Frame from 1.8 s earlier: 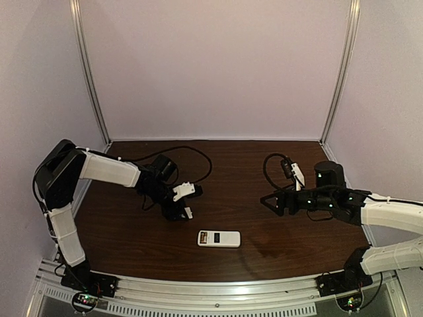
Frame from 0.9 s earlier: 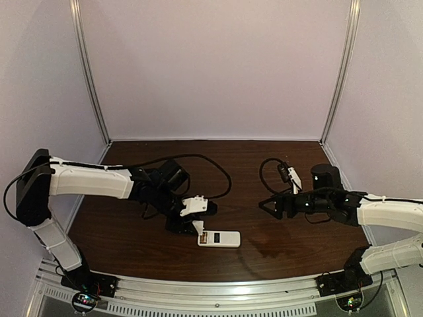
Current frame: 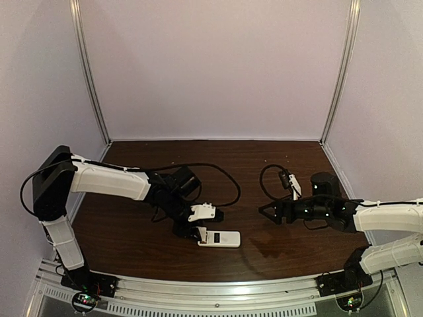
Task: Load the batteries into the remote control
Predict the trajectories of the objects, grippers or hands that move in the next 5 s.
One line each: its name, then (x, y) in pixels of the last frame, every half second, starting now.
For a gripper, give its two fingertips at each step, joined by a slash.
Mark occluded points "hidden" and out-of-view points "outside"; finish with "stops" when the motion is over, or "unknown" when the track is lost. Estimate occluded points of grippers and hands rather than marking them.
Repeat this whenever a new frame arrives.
robot's left gripper: (201, 227)/(200, 240) (201, 229)/(200, 241) (203, 229)/(203, 241) (203, 230)/(203, 242) (203, 230)/(202, 245) (204, 224)/(203, 247) (194, 205)/(201, 230) (178, 204)/(192, 228) (190, 221)/(198, 248) (192, 228)/(199, 255) (200, 230)/(205, 255)
robot's right gripper: (259, 210)/(270, 205) (259, 211)/(270, 206) (258, 212)/(270, 207) (258, 212)/(270, 207) (258, 212)/(270, 207) (258, 213)/(269, 208) (257, 211)/(268, 205) (256, 212)/(267, 207) (243, 212)/(251, 208) (228, 219)/(231, 217) (223, 216)/(225, 216)

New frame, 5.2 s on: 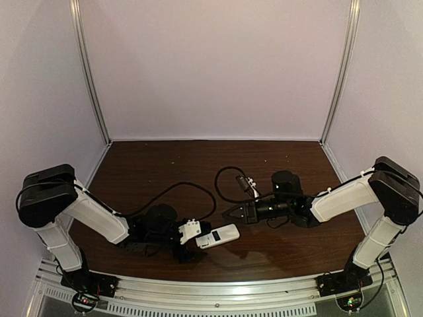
robot's left gripper: (201, 231)/(206, 254) (198, 228)/(203, 246) (198, 222)/(203, 245) (178, 217)/(188, 235) (172, 220)/(183, 228) (176, 217)/(186, 231) (189, 224)/(195, 246) (176, 219)/(185, 243) (188, 223)/(194, 248) (199, 226)/(202, 249) (200, 227)/(202, 246)
robot's right gripper: (223, 216)/(224, 215) (222, 218)/(224, 217) (222, 220)/(224, 220) (209, 227)/(211, 226) (201, 232)/(203, 232) (203, 238)/(204, 237) stops

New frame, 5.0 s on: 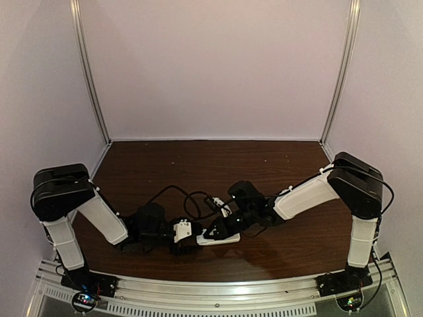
robot's left gripper: (200, 227)/(202, 246) (202, 227)/(204, 245) (203, 229)/(204, 244) (201, 225)/(203, 245) (185, 221)/(191, 238) (182, 227)/(190, 231) (190, 231)/(196, 231) (199, 231)/(202, 231) (200, 229)/(202, 229) (199, 232)/(203, 232) (197, 235)/(202, 235)
robot's right gripper: (205, 236)/(206, 236) (205, 236)/(206, 236) (206, 236)/(206, 236) (206, 236)/(207, 236) (206, 236)/(207, 236) (206, 236)/(207, 235) (206, 236)/(207, 236) (207, 236)/(208, 236) (213, 233)/(216, 232) (234, 233)/(241, 232) (235, 236)/(241, 235)

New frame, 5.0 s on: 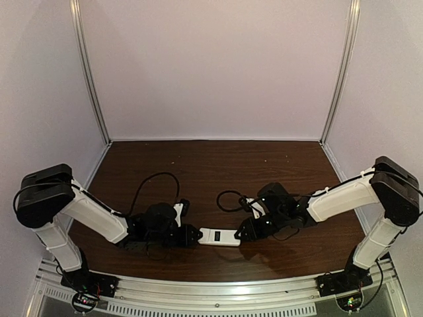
white remote control: (219, 237) (219, 237) (219, 237) (219, 237) (217, 239) (213, 242) (209, 244) stops
white battery cover: (204, 235) (204, 236) (204, 236) (204, 236) (202, 237) (198, 238) (195, 240) stops
robot's left gripper: (197, 235)/(202, 235) (198, 236)/(202, 235) (198, 237)/(202, 236) (198, 237)/(201, 236) (197, 237)/(203, 236) (191, 236)/(199, 236) (187, 236)/(199, 236) (180, 236)/(191, 236) (180, 237)/(191, 238) (183, 236)/(193, 237) (187, 235)/(194, 236)
robot's right gripper: (235, 237)/(241, 236) (236, 236)/(240, 236) (236, 236)/(239, 236) (235, 237)/(238, 237) (235, 235)/(237, 236) (229, 246)/(231, 246) (227, 250)/(233, 250) (218, 235)/(230, 223) (214, 254)/(222, 234) (215, 259)/(222, 239) (213, 257)/(219, 242)

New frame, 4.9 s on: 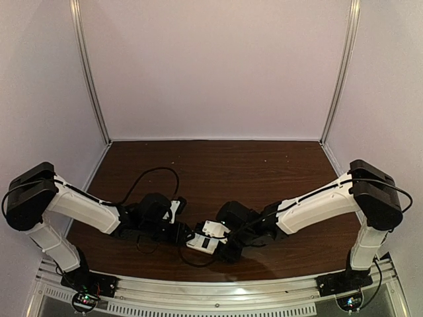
robot's left gripper: (187, 235)/(194, 236) (185, 237)/(192, 238) (187, 238)/(192, 238) (189, 237)/(193, 237) (186, 240)/(190, 240) (183, 242)/(192, 244) (171, 236)/(183, 238) (179, 219)/(192, 221) (183, 220)/(195, 223) (186, 222)/(197, 225) (188, 225)/(198, 229)

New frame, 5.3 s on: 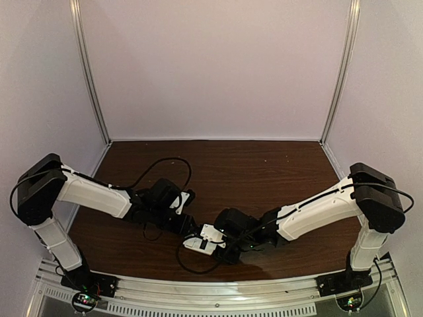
white battery cover: (190, 240) (190, 240) (190, 239) (190, 240) (190, 240) (180, 243) stops
robot's left gripper: (187, 227)/(197, 230) (185, 227)/(197, 230) (178, 222)/(190, 226) (180, 230)/(191, 234) (184, 230)/(195, 235) (188, 234)/(198, 238) (178, 217)/(191, 223) (172, 234)/(182, 241) (170, 240)/(179, 249) (175, 234)/(182, 246) (177, 236)/(183, 249)

